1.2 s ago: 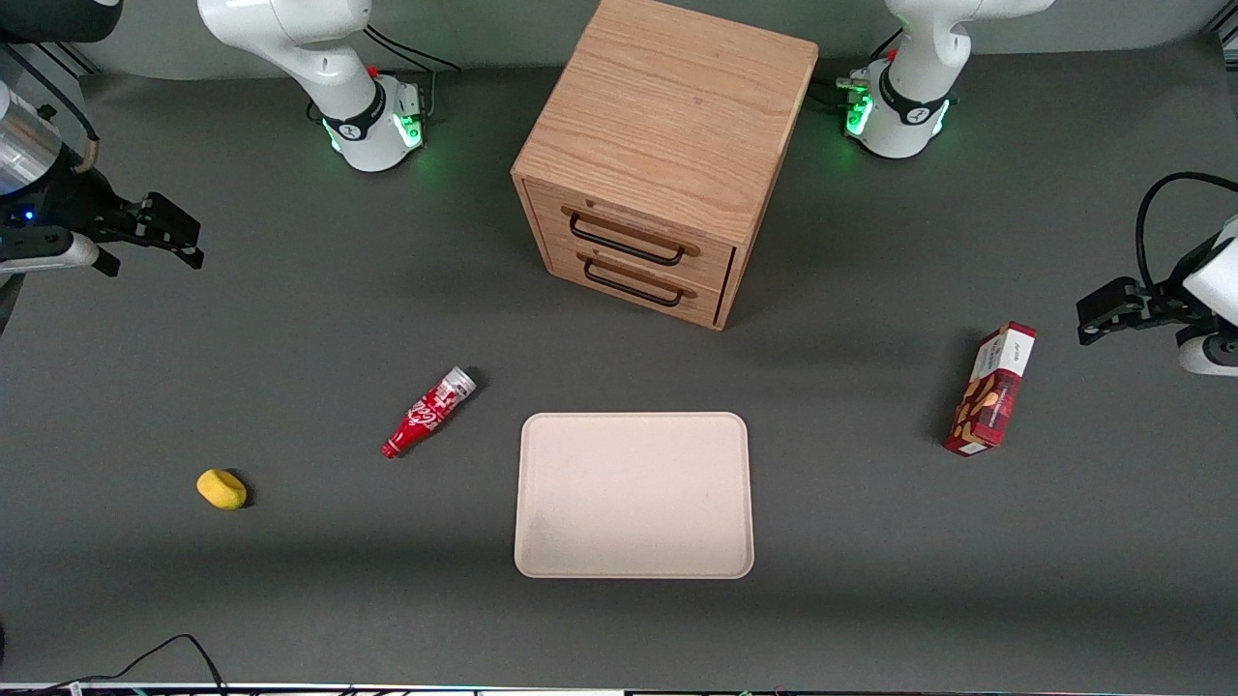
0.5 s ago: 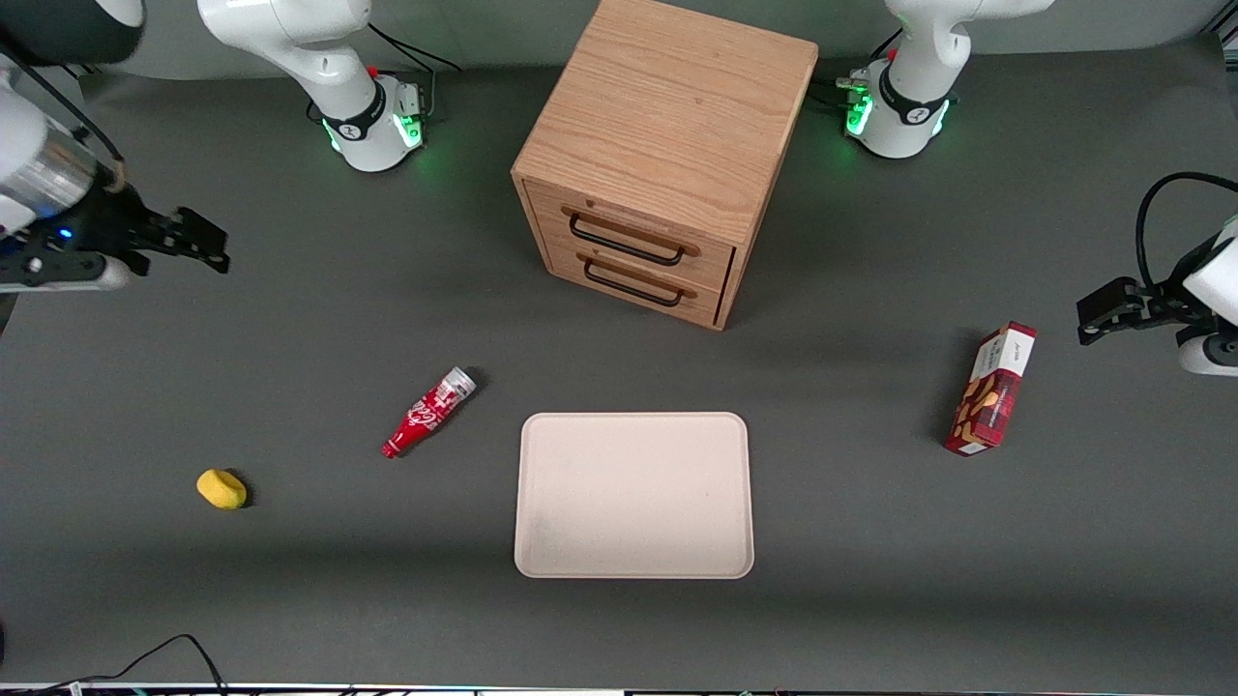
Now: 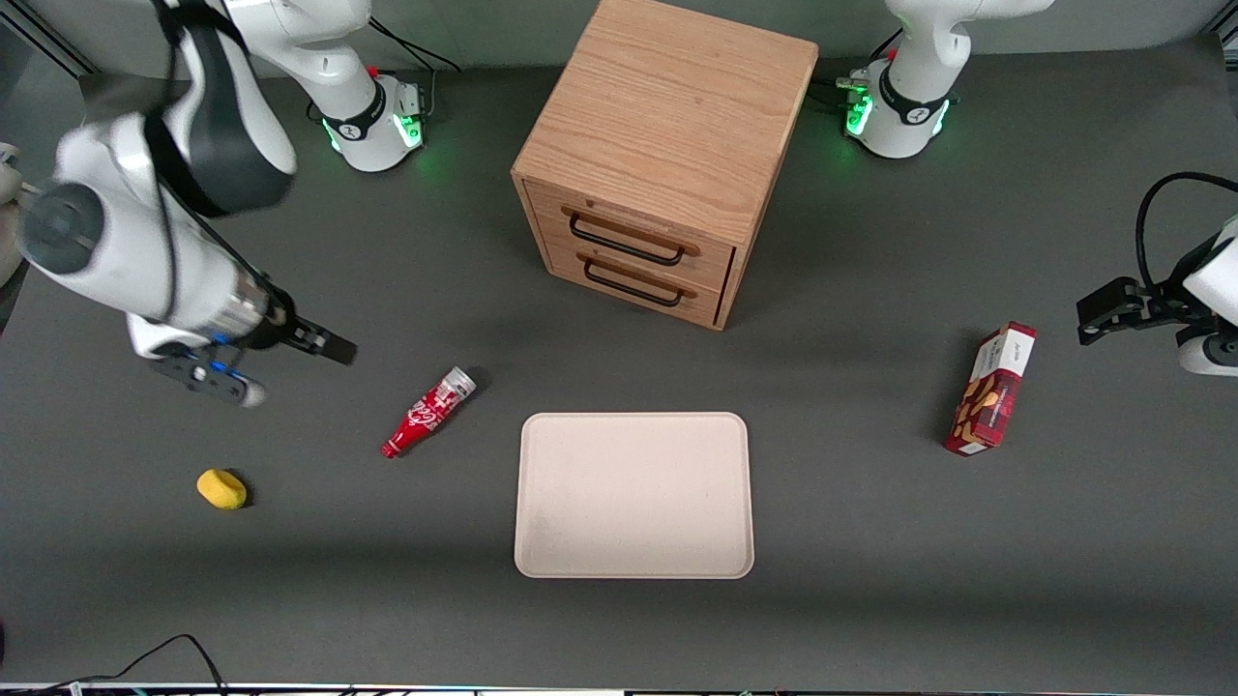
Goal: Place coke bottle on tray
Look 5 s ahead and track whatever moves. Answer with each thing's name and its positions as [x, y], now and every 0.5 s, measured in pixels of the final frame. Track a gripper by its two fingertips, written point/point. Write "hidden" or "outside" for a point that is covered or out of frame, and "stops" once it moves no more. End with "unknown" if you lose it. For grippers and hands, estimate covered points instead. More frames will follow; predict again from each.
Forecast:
red coke bottle: [429, 410] [429, 410] [429, 410] [426, 410] [436, 439] [448, 474] [486, 478] [529, 478] [547, 478] stops
gripper: [294, 333]/[349, 355] [391, 379]/[428, 415] [415, 387]/[446, 424] [425, 395]/[445, 419] [405, 427]/[426, 446] [427, 464]/[460, 474] [517, 484]/[547, 481] [534, 473]/[563, 471] [531, 473]/[573, 471] [521, 478]/[570, 475] [481, 485]/[537, 482]

